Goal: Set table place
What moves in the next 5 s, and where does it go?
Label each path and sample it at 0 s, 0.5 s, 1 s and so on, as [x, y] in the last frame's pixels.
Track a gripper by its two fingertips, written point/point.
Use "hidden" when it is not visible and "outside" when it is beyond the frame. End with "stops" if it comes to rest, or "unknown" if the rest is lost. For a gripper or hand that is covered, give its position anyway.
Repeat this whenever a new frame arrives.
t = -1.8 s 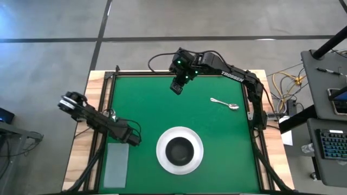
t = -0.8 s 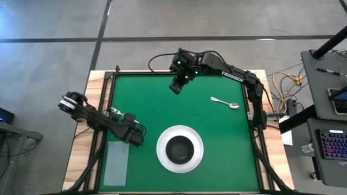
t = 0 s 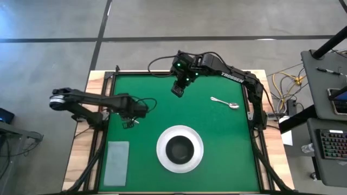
silver fork: [125, 115] [125, 115] [125, 115] [125, 115] [126, 115] [130, 113] [144, 105] [160, 94] [172, 92] [178, 102] [181, 105]
robot's left gripper: [128, 111]/[128, 114] [130, 109]/[129, 114] [128, 112]/[127, 114] [126, 114]/[125, 117] [126, 115]/[125, 117] [131, 114]/[131, 114] [144, 106]/[144, 106] [162, 93]/[162, 93] [175, 89]/[175, 89] [181, 102]/[181, 102] [181, 104]/[181, 104]
robot's right gripper: [173, 89]/[174, 87] [172, 90]/[175, 85] [171, 89]/[174, 85] [171, 90]/[174, 86] [171, 90]/[174, 86] [171, 90]/[174, 86] [182, 84]/[186, 80] [207, 80]/[212, 76] [220, 84]/[224, 83] [215, 91]/[219, 90] [201, 111]/[204, 111]

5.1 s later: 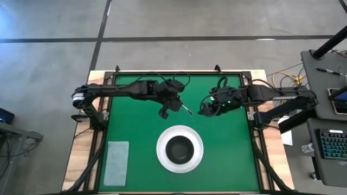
silver fork: [182, 105] [183, 109] [184, 110] [184, 111] [184, 111] [185, 111] [186, 111] [193, 111] [204, 122] [210, 132] [210, 137]
robot's left gripper: [182, 103]/[182, 103] [183, 108]/[183, 108] [184, 109]/[184, 109] [184, 110]/[184, 110] [184, 109]/[184, 109] [184, 108]/[184, 108] [185, 104]/[184, 105] [180, 90]/[179, 94] [166, 91]/[166, 95] [156, 89]/[158, 94] [153, 89]/[154, 93]
robot's right gripper: [198, 113]/[201, 113] [189, 117]/[192, 116] [186, 119]/[189, 118] [186, 119]/[188, 119] [186, 119]/[188, 119] [187, 119]/[188, 119] [188, 117]/[189, 117] [194, 117]/[194, 117] [208, 130]/[208, 130] [209, 141]/[209, 141] [209, 146]/[209, 146]

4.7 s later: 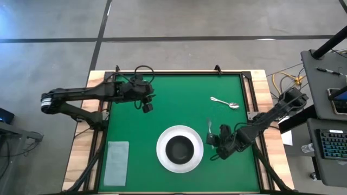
silver fork: [211, 134] [209, 139] [207, 143] [205, 147] [205, 147] [205, 147] [205, 148] [205, 148] [206, 148] [207, 148] [209, 148]
robot's right gripper: [210, 142]/[211, 143] [207, 150]/[207, 150] [204, 158]/[204, 158] [205, 158]/[208, 159] [203, 158]/[207, 158] [206, 158]/[208, 159] [208, 158]/[208, 158] [202, 162]/[202, 162] [206, 161]/[207, 161] [208, 159]/[210, 159] [210, 159]/[210, 159]

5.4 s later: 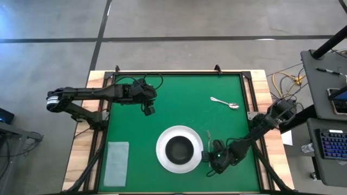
robot's left gripper: [154, 94]/[155, 98] [154, 94]/[155, 98] [154, 95]/[155, 98] [154, 94]/[155, 98] [154, 94]/[155, 98] [154, 95]/[155, 98] [154, 96]/[156, 99] [155, 102]/[156, 106] [155, 103]/[156, 107] [154, 105]/[155, 109] [153, 105]/[154, 109]
robot's right gripper: [208, 159]/[208, 159] [203, 159]/[203, 159] [206, 159]/[207, 159] [207, 159]/[209, 159] [209, 160]/[212, 160] [208, 161]/[210, 161] [217, 138]/[219, 138] [229, 117]/[230, 116] [229, 106]/[231, 103] [228, 103]/[230, 100] [224, 104]/[226, 101]

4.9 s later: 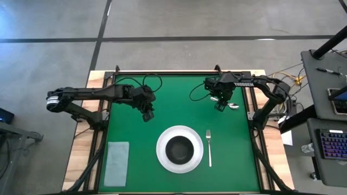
silver spoon: [225, 103] [225, 103] [224, 102] [211, 111] [198, 119] [185, 127] [175, 138] [172, 144] [173, 146] stops
robot's left gripper: [153, 106]/[154, 109] [152, 105]/[154, 109] [152, 105]/[154, 109] [151, 102]/[152, 105] [140, 99]/[142, 102] [131, 111]/[132, 114] [129, 118]/[130, 122] [126, 120]/[126, 123] [125, 119]/[125, 122] [122, 121]/[122, 125] [103, 118]/[98, 122]
robot's right gripper: [224, 104]/[226, 100] [225, 105]/[226, 103] [224, 103]/[224, 103] [206, 105]/[206, 105] [187, 117]/[187, 116] [179, 133]/[179, 132] [170, 145]/[170, 145] [171, 146]/[172, 146] [173, 148]/[175, 145] [164, 138]/[166, 135] [170, 136]/[170, 132]

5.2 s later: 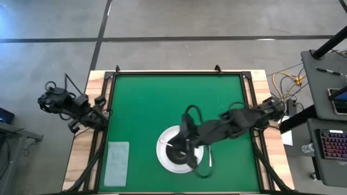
robot's left gripper: [109, 121]/[105, 125] [109, 116]/[105, 120] [110, 107]/[108, 111] [111, 103]/[110, 107] [124, 113]/[122, 117] [128, 116]/[126, 120] [132, 108]/[131, 111] [122, 106]/[120, 110] [135, 116]/[133, 120] [136, 107]/[135, 110] [138, 107]/[137, 110]
robot's right gripper: [168, 146]/[168, 141] [174, 139]/[173, 137] [216, 123]/[214, 121] [231, 116]/[229, 114] [234, 110]/[233, 108] [230, 117]/[229, 115] [230, 119]/[229, 116] [232, 116]/[230, 114] [226, 114]/[225, 113] [224, 109]/[223, 108] [222, 110]/[221, 109]

